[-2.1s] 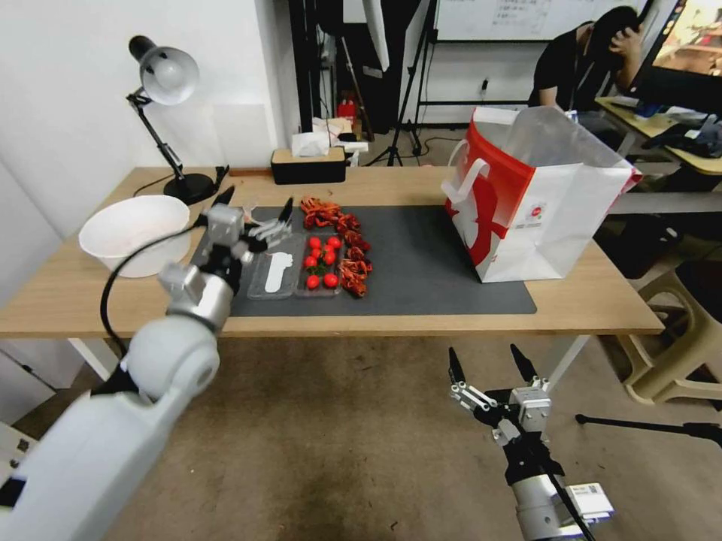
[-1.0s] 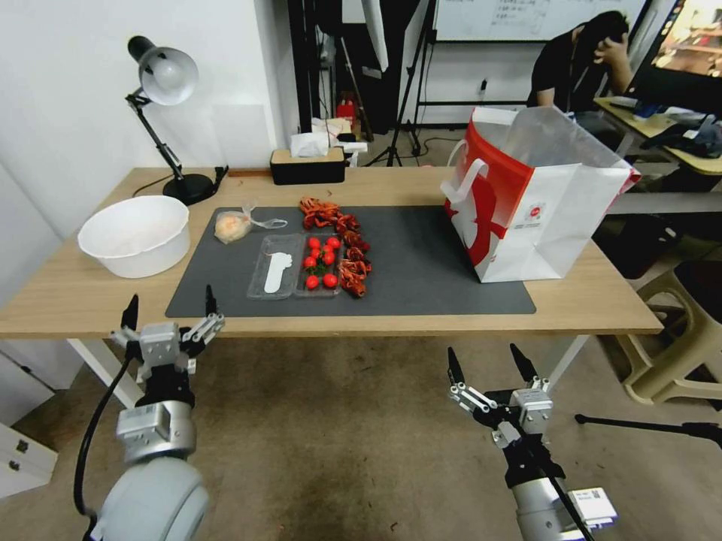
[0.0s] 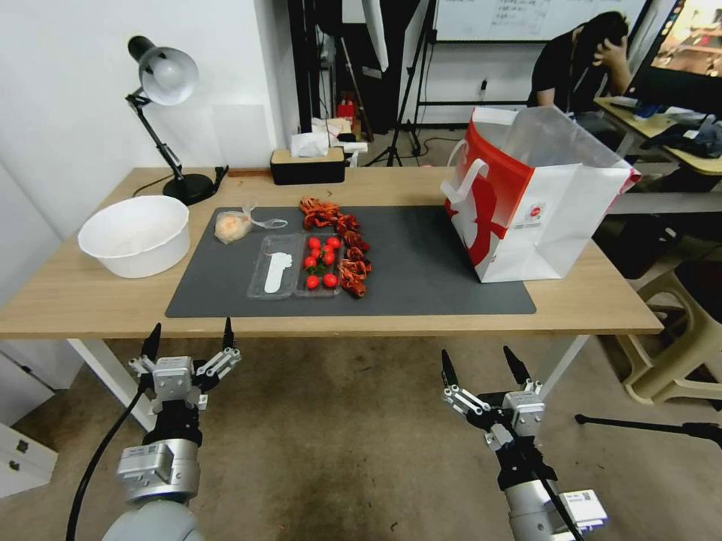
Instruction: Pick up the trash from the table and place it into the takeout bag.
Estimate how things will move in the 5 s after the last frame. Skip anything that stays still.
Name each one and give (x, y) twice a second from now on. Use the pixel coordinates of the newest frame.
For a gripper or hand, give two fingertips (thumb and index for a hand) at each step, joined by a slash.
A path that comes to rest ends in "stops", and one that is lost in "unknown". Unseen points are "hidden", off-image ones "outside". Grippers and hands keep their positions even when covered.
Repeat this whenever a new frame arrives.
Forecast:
small clear plastic bag of food scraps: (235, 225) (235, 225) (235, 225) (235, 225) (235, 225) (235, 225) (235, 225) (235, 225) (237, 222) (246, 206) (318, 160)
bystander's hand: (624, 38)/(606, 39) (621, 38)/(602, 41) (616, 42)/(600, 42) (612, 48)/(602, 44) (618, 46)/(606, 40) (621, 44)/(606, 39) (603, 46)/(585, 48) (590, 48)/(570, 53) (597, 43)/(576, 47) (594, 53)/(577, 57) outside
robot's left gripper: (162, 325)/(229, 319) (172, 328)/(237, 323) (185, 299)/(245, 297) (185, 209)/(239, 217) (235, 189)/(275, 203) (225, 186)/(262, 205) (216, 201)/(251, 220) (214, 211)/(248, 231) (222, 219)/(243, 231) (238, 212)/(242, 214) (303, 151)/(305, 152)
robot's right gripper: (506, 346)/(446, 349) (508, 345)/(448, 348) (509, 344)/(450, 346) (514, 343)/(454, 346) (521, 345)/(460, 347) stops

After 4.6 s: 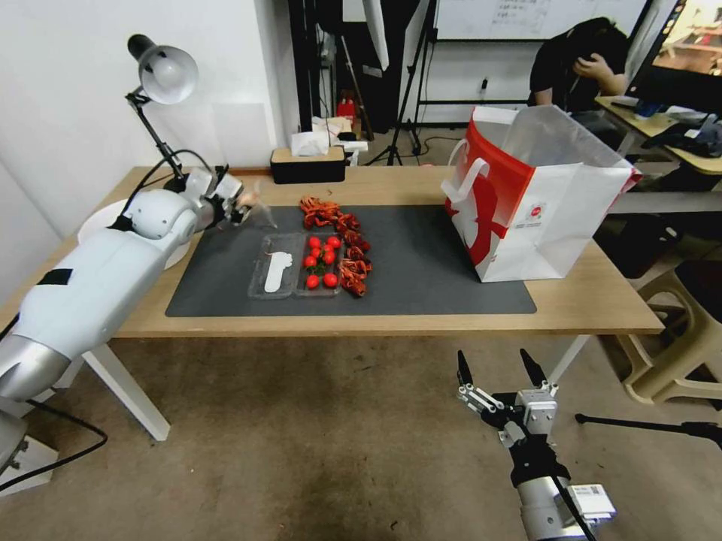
small clear plastic bag of food scraps: (248, 203) (335, 150) (422, 97) (500, 57) (538, 72) (556, 92) (554, 94) hidden hidden hidden hidden
robot's left gripper: (247, 202)/(250, 203) (318, 141)/(320, 142) (432, 93)/(435, 95) (497, 58)/(500, 59) (538, 77)/(541, 79) (554, 96)/(562, 101) (525, 86)/(559, 109) (514, 83)/(559, 114) (460, 81)/(510, 106) (363, 112)/(417, 133) (283, 177)/(336, 193)

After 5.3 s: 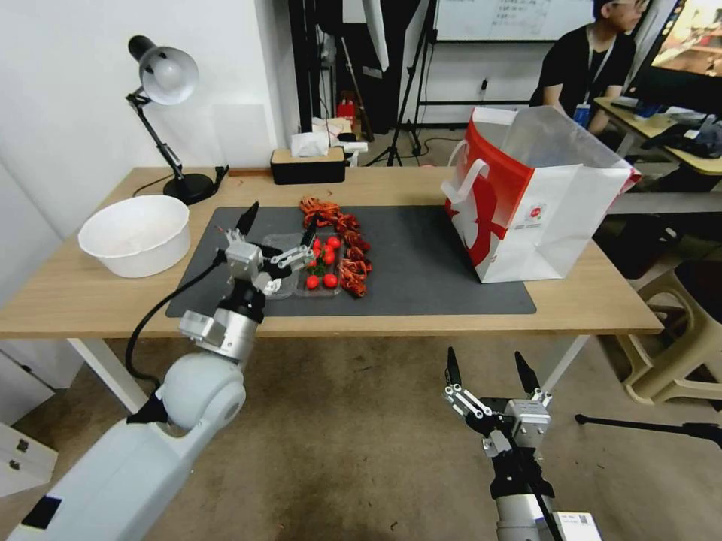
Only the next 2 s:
robot's left gripper: (259, 205)/(314, 218) (210, 253)/(269, 257) (172, 302)/(235, 297) (158, 334)/(222, 326) (162, 344)/(224, 336)
robot's right gripper: (518, 352)/(454, 347) (522, 352)/(456, 346) (522, 349)/(455, 345) (527, 346)/(459, 341) (536, 345)/(467, 338)

